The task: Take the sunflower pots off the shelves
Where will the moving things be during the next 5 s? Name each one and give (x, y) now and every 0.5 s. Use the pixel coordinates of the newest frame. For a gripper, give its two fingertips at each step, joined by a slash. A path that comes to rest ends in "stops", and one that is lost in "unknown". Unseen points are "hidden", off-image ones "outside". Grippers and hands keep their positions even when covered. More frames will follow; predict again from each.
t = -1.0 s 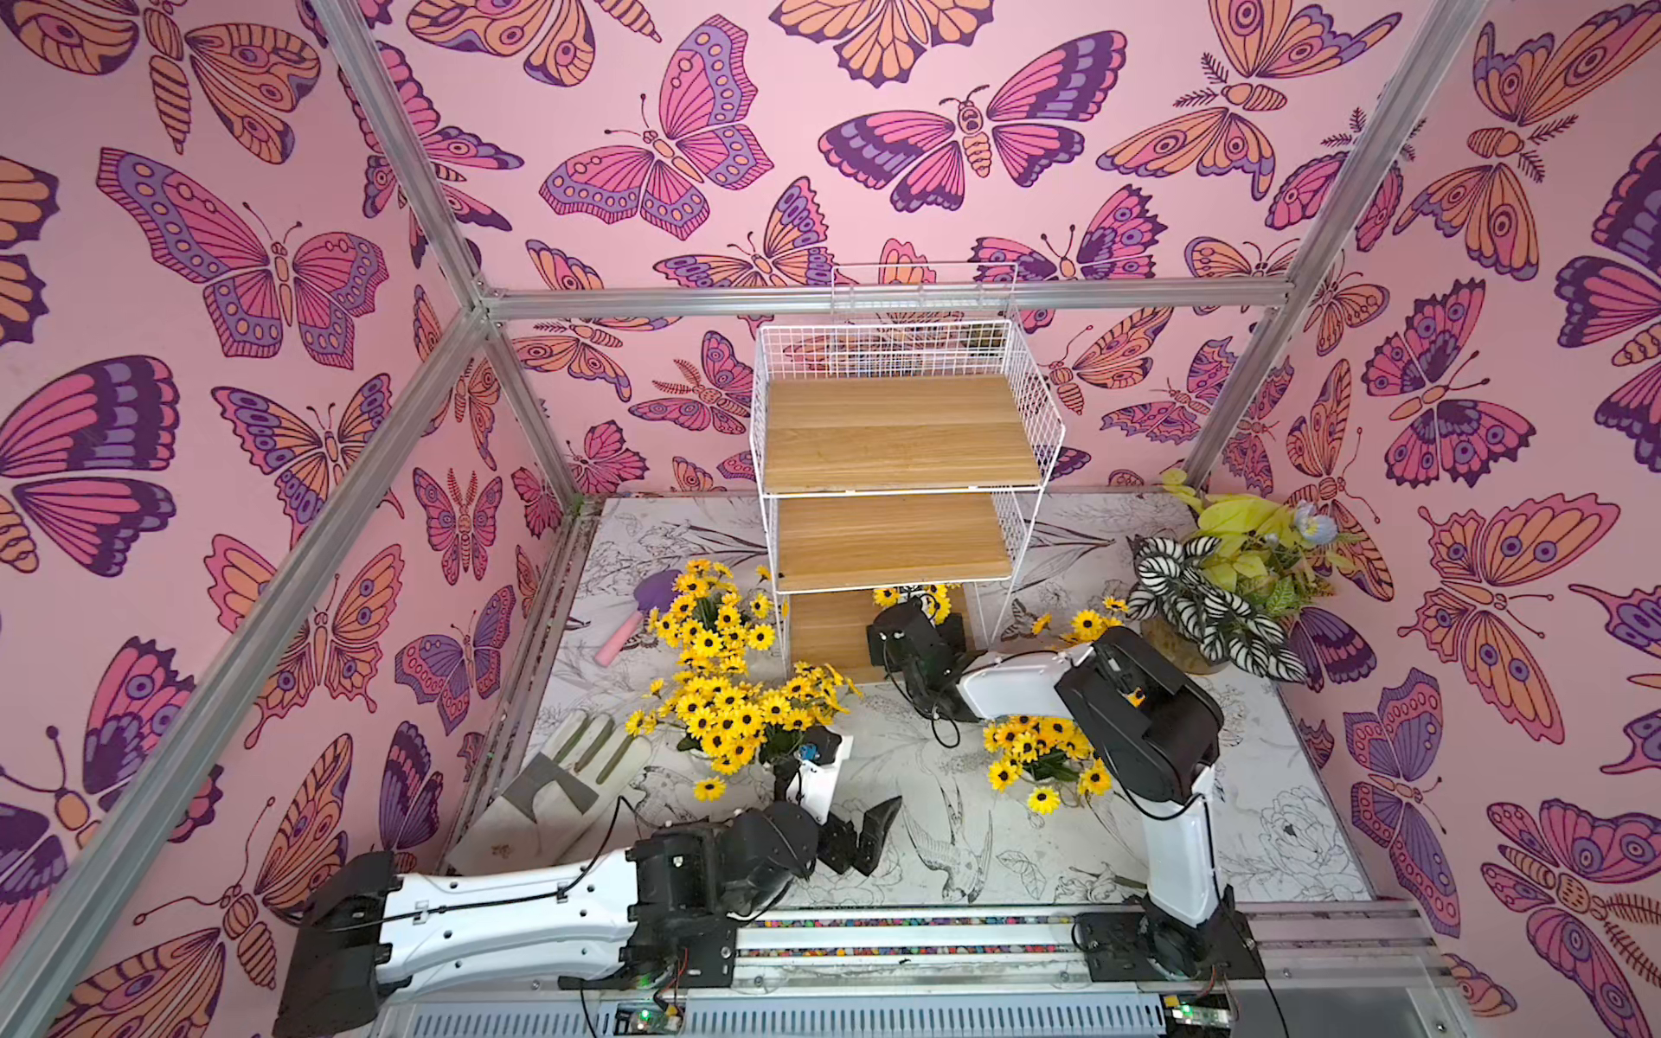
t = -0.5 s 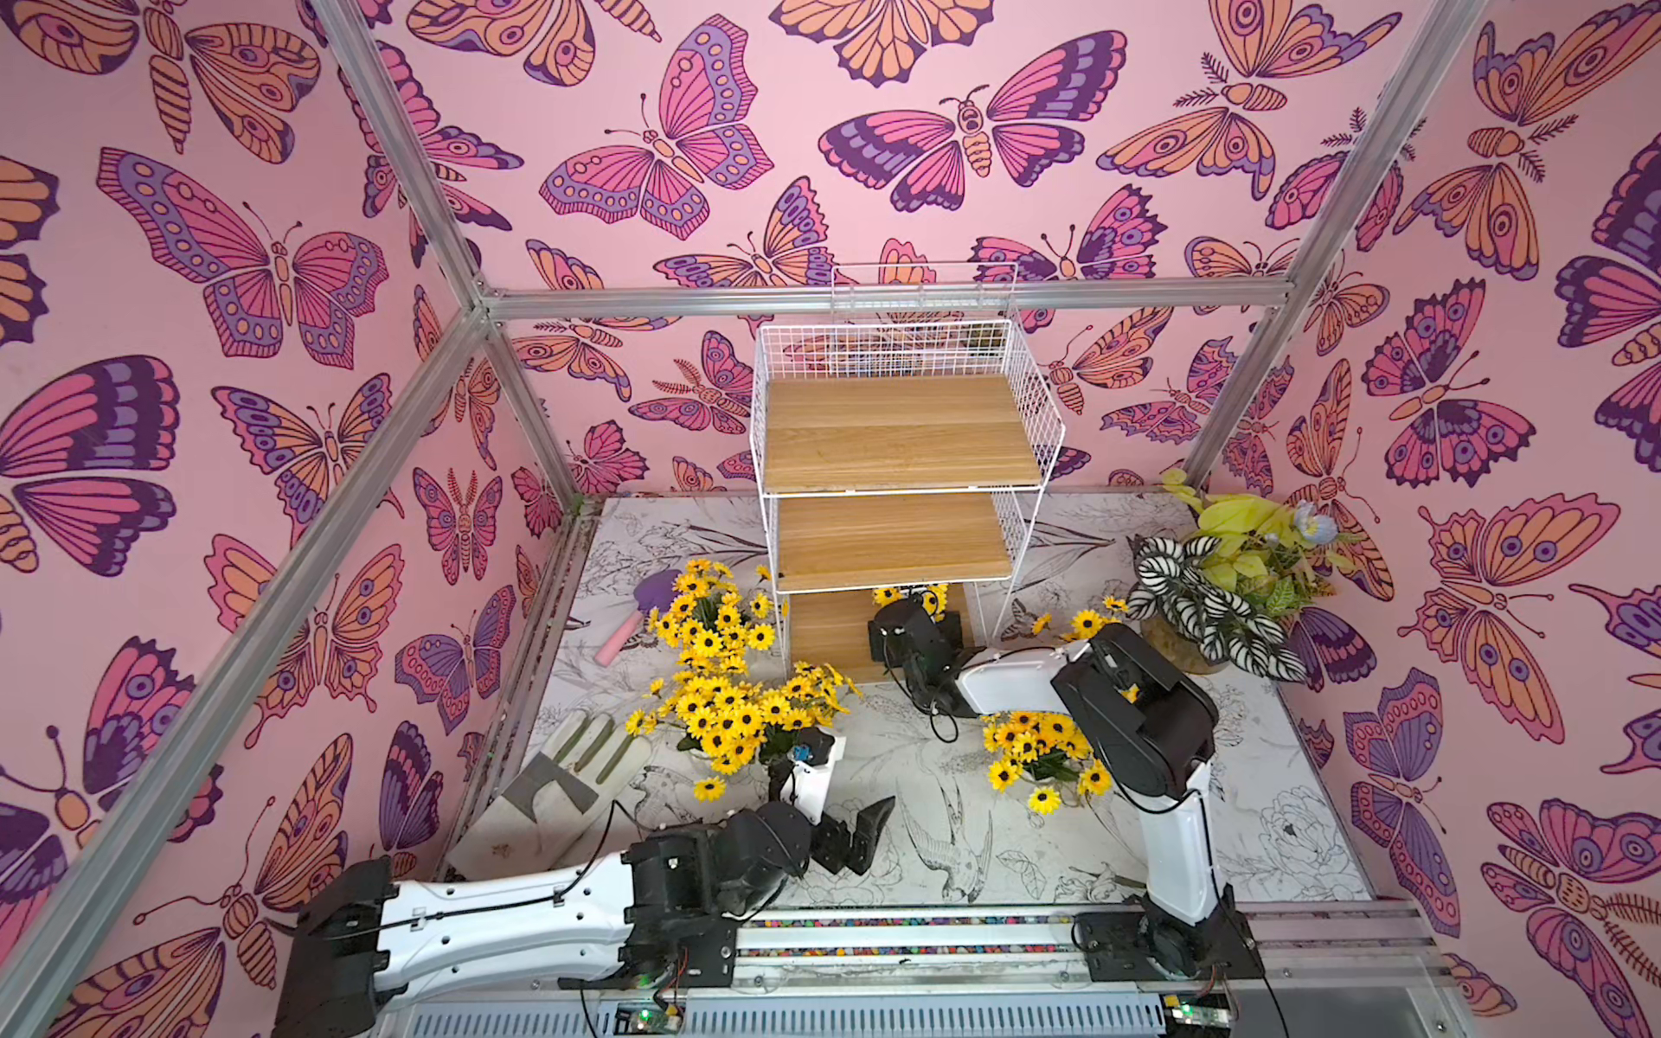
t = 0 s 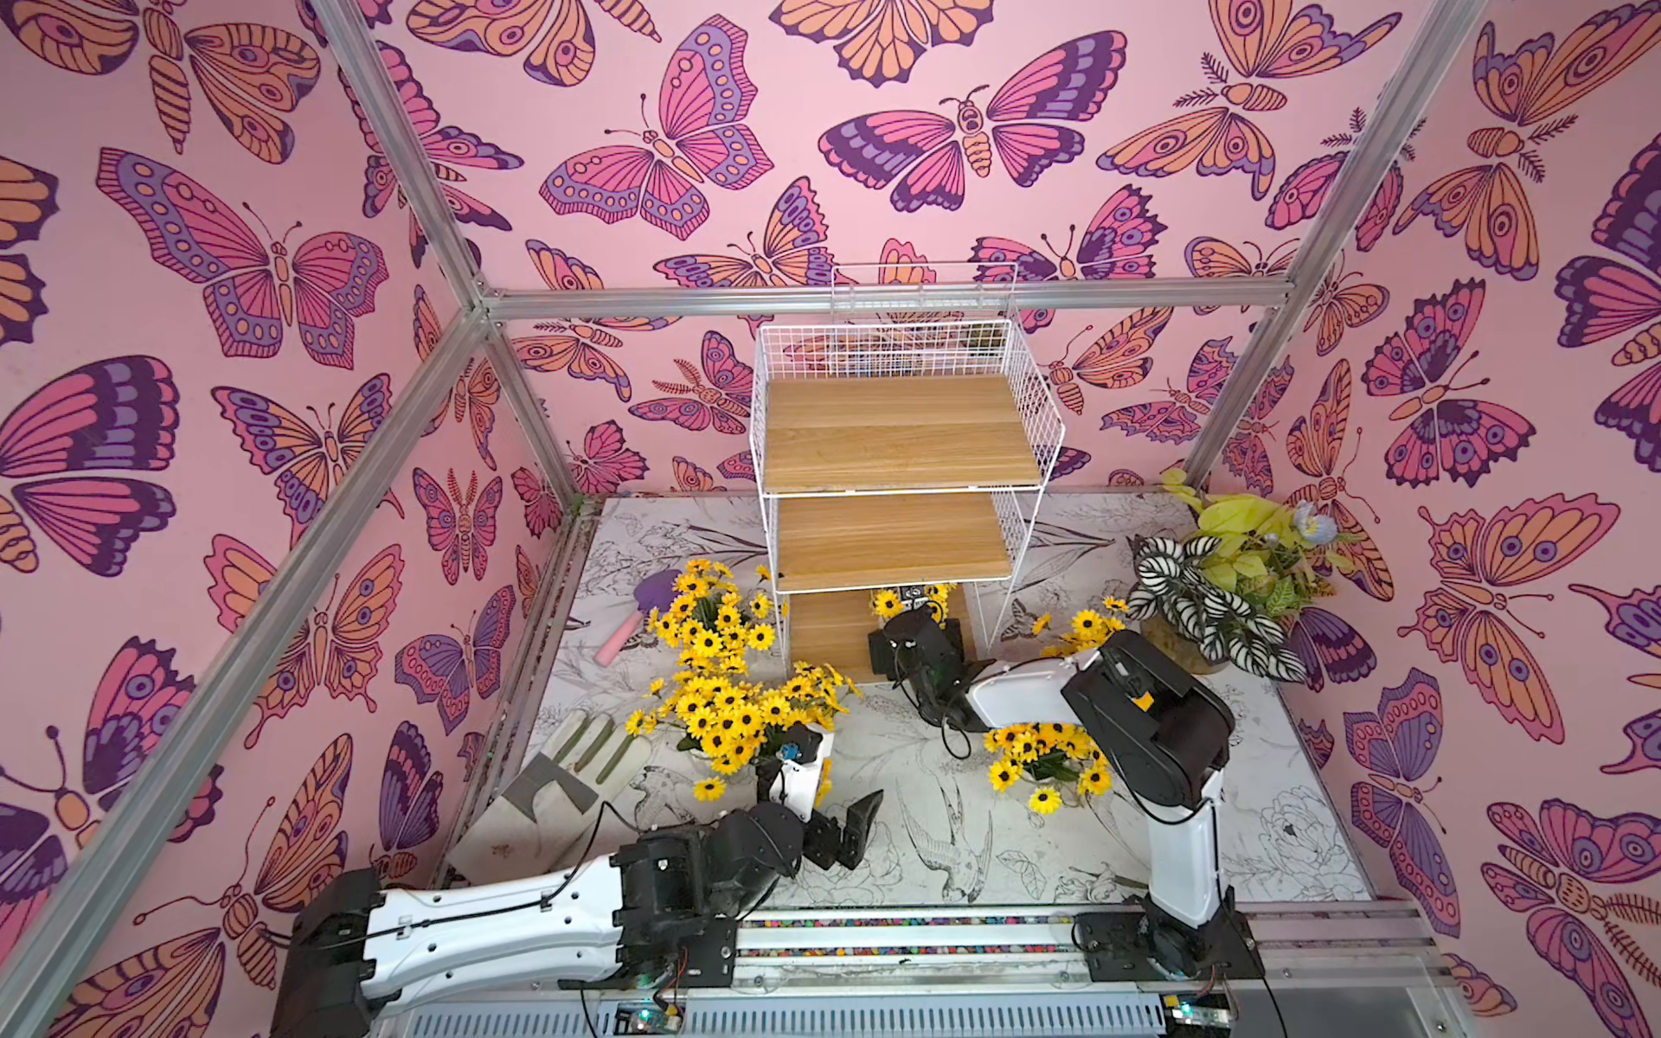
small sunflower pot: (911, 610) (900, 631) (904, 671) (916, 703) (915, 719) stops
left gripper: (771, 753)/(882, 789) (756, 753)/(872, 785) (740, 755)/(859, 784) (733, 755)/(852, 784) (730, 755)/(849, 782) (722, 754)/(843, 774) (705, 748)/(826, 759) (669, 734)/(786, 728) (606, 702)/(711, 671) (564, 668)/(654, 632) (540, 675)/(641, 625)
right gripper: (877, 623)/(945, 612) (866, 655)/(936, 636) (875, 712)/(949, 687) (886, 749)/(963, 727) (880, 764)/(960, 744) (876, 768)/(961, 746) (882, 785)/(972, 753) (915, 807)/(1007, 763) (1006, 744)/(1091, 718) (1067, 663)/(1146, 648) (1132, 644)/(1204, 633)

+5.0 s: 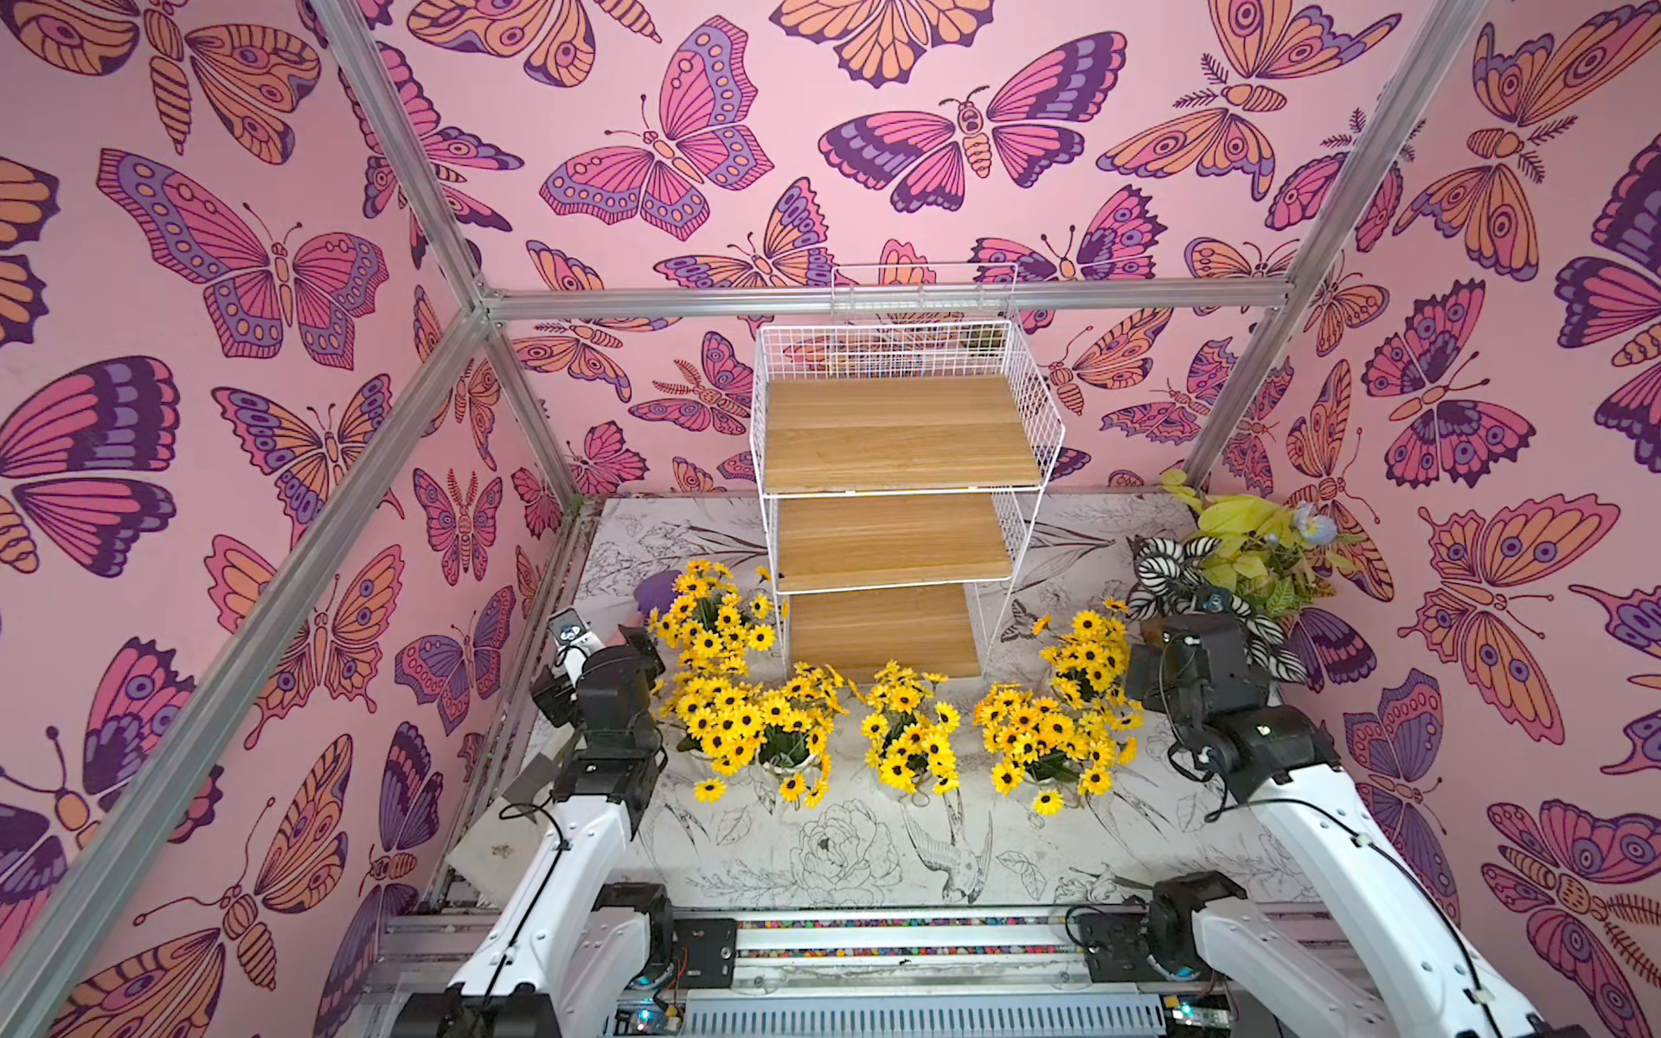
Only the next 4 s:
left gripper: (540, 675)/(641, 625) (545, 670)/(641, 624) (550, 664)/(641, 623) (577, 664)/(662, 641) (605, 664)/(683, 659) (618, 646)/(694, 648) stops

